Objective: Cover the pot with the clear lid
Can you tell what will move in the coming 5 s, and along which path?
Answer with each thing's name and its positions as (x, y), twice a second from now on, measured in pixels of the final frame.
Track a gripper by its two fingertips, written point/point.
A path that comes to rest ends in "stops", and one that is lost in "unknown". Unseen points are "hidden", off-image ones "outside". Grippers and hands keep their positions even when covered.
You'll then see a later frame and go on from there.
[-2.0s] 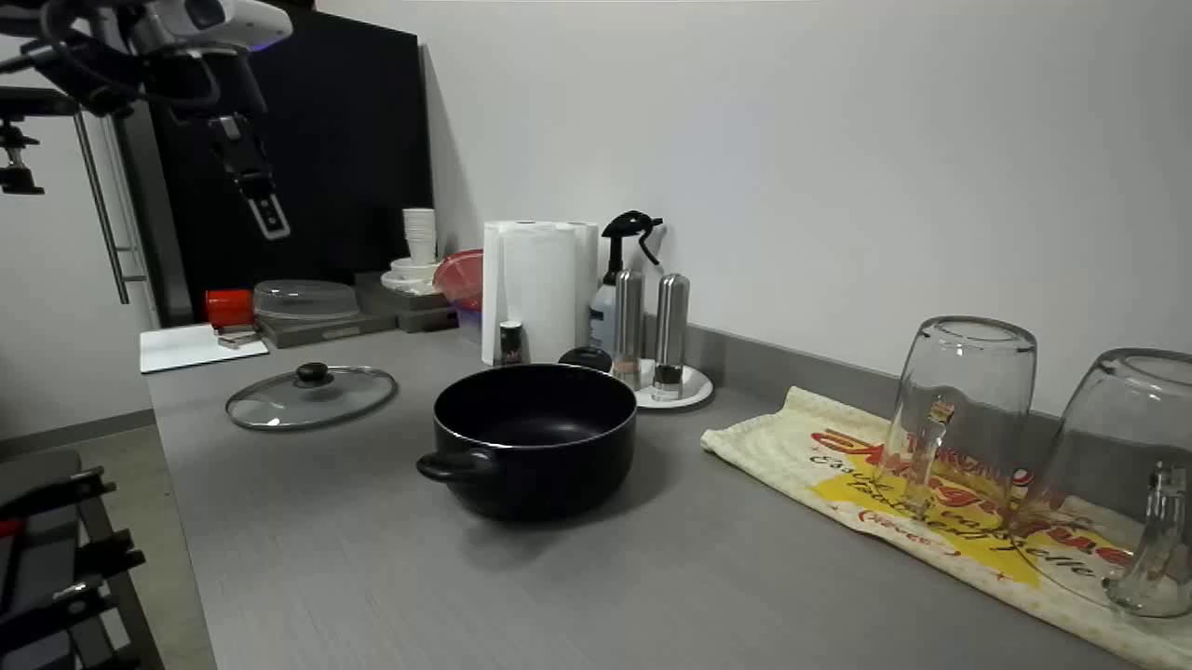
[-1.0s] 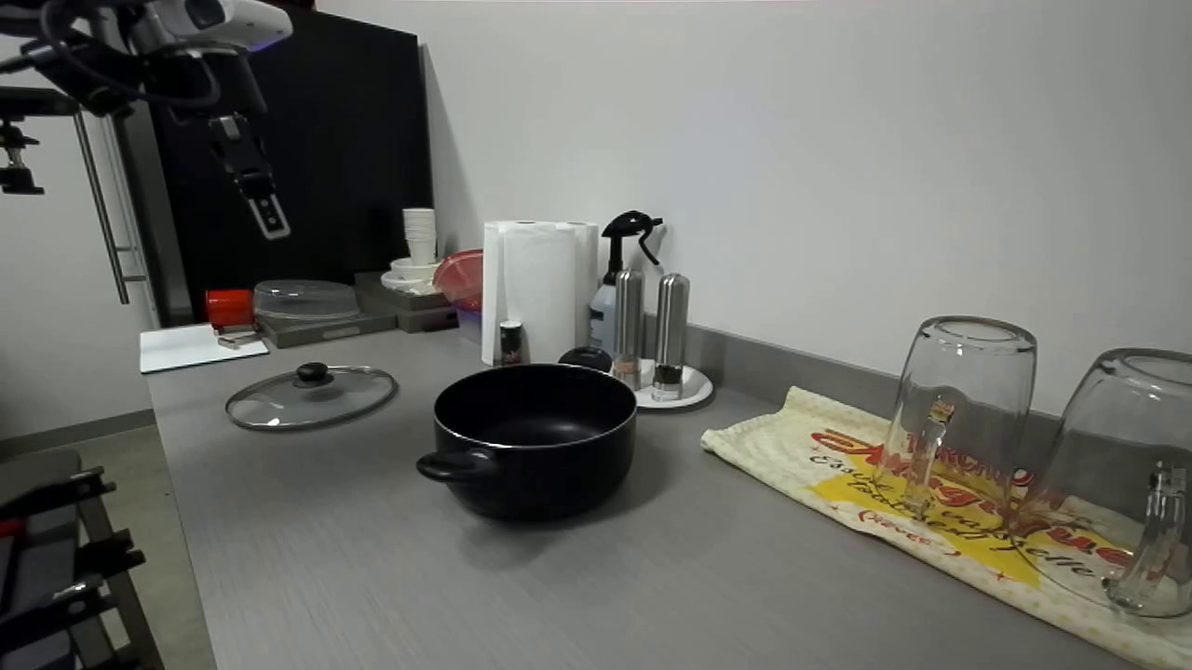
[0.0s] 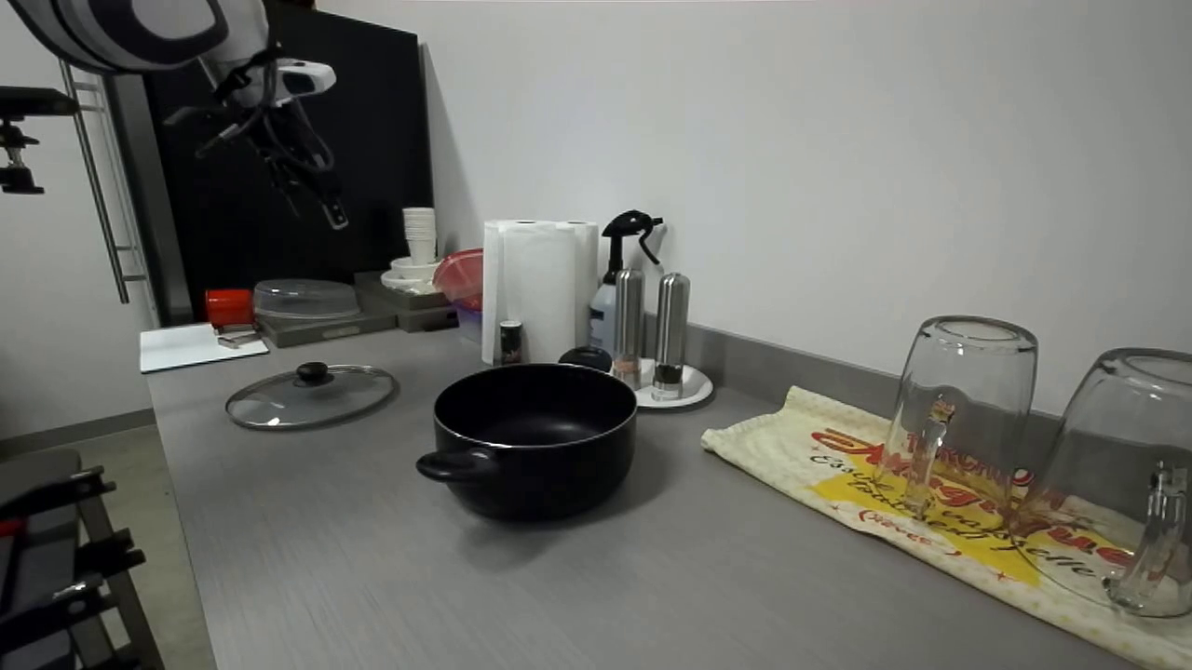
gripper: (342, 226)/(310, 217) (306, 250)/(265, 238) (269, 288)/(219, 278) (302, 309)/(248, 310) (346, 319)/(294, 324) (355, 343)/(305, 348) (353, 349)/(303, 354) (343, 359)/(293, 362) (326, 364)/(275, 364) stops

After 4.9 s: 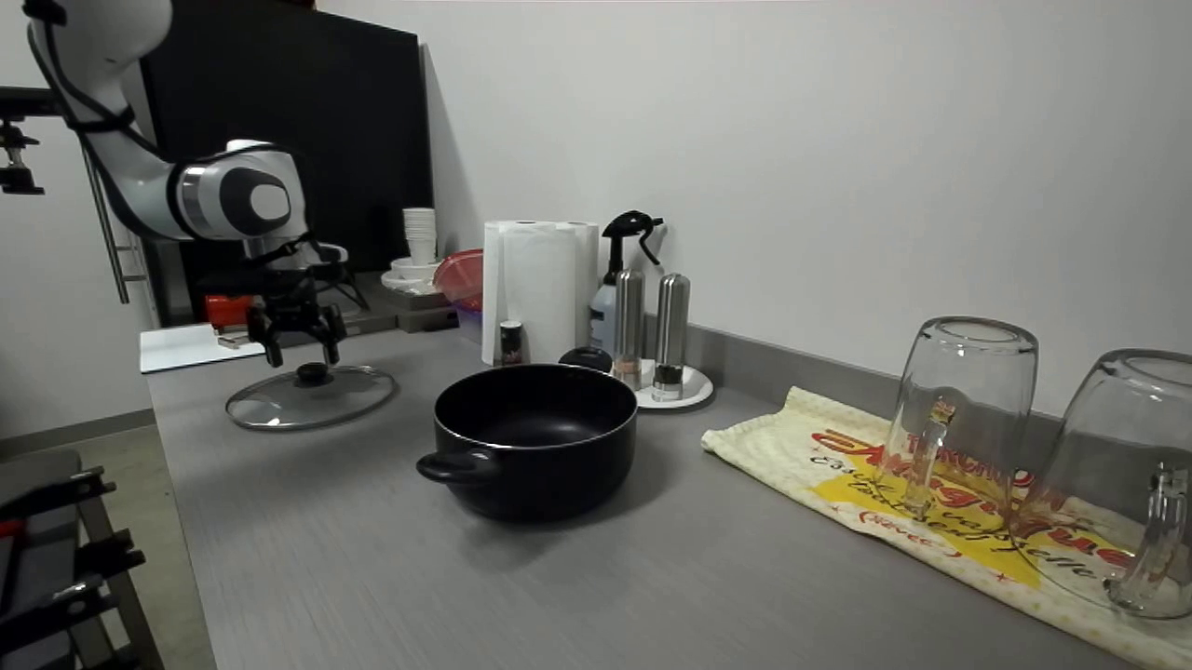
clear glass lid with black knob: (311, 395) (311, 395) (309, 395) (314, 390) (322, 382) (341, 354) (360, 327) (396, 291) (438, 256) (481, 227) (525, 198)
gripper: (330, 365)/(280, 365) (332, 371)/(286, 371) (326, 375)/(299, 375) (326, 374)/(299, 373) (337, 362)/(311, 362) (356, 338)/(331, 338) (371, 312)/(346, 312) (409, 270)/(385, 272) (448, 235)/(425, 238) (492, 201)/(469, 206) (538, 166)/(514, 175)

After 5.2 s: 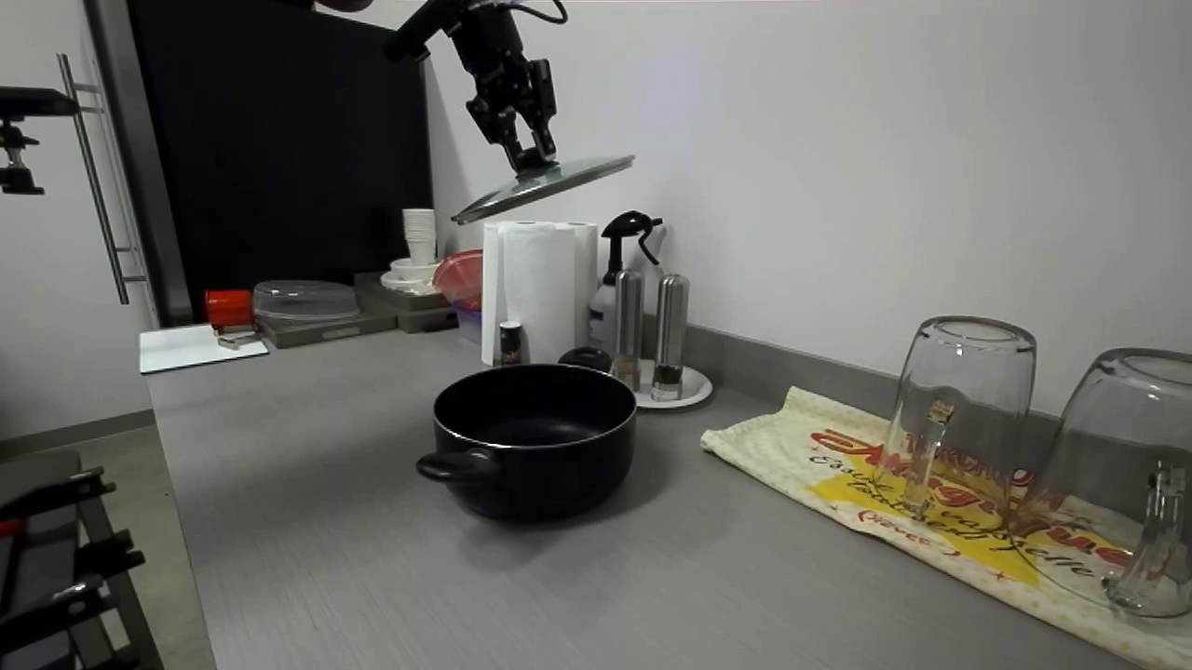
clear glass lid with black knob: (542, 186) (540, 224) (516, 283) (516, 323) (539, 342) (556, 341) (553, 345) (545, 358) (537, 375) (529, 391) (535, 398)
gripper: (554, 162)/(530, 173) (552, 199)/(529, 209) (526, 257)/(507, 263) (520, 296)/(505, 297) (544, 321)/(530, 318) (567, 318)/(553, 314) (561, 325)/(545, 319) (562, 332)/(546, 327) (563, 346)/(547, 339) (543, 370)/(528, 362) (546, 377)/(530, 368)

